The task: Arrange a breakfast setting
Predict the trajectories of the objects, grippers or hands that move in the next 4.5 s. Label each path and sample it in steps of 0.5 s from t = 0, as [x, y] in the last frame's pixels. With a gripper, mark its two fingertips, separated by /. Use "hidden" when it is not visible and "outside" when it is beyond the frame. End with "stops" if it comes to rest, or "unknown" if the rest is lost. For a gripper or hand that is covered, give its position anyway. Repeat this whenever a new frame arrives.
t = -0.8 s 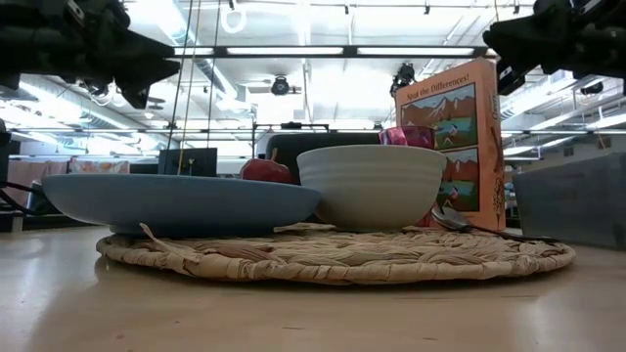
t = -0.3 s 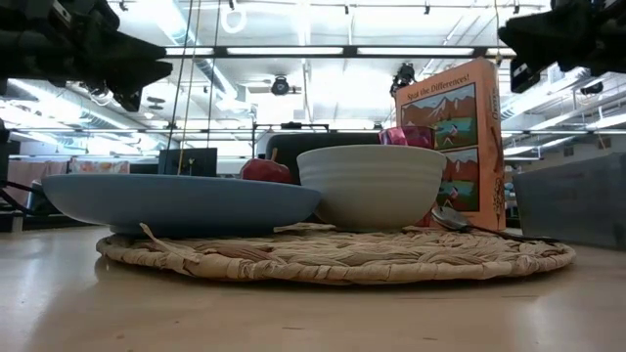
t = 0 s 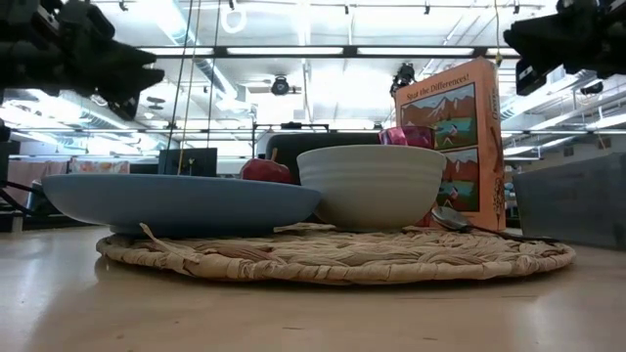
robot's left gripper: [167, 72]/[156, 57] [162, 76]/[150, 61] [166, 87]/[156, 75] [164, 81]/[154, 69] [164, 87]/[154, 75] stops
robot's right gripper: [507, 31]/[500, 38] [498, 51]/[492, 57] [492, 76]/[487, 81] [492, 71]/[487, 76] [490, 93]/[486, 97] stops

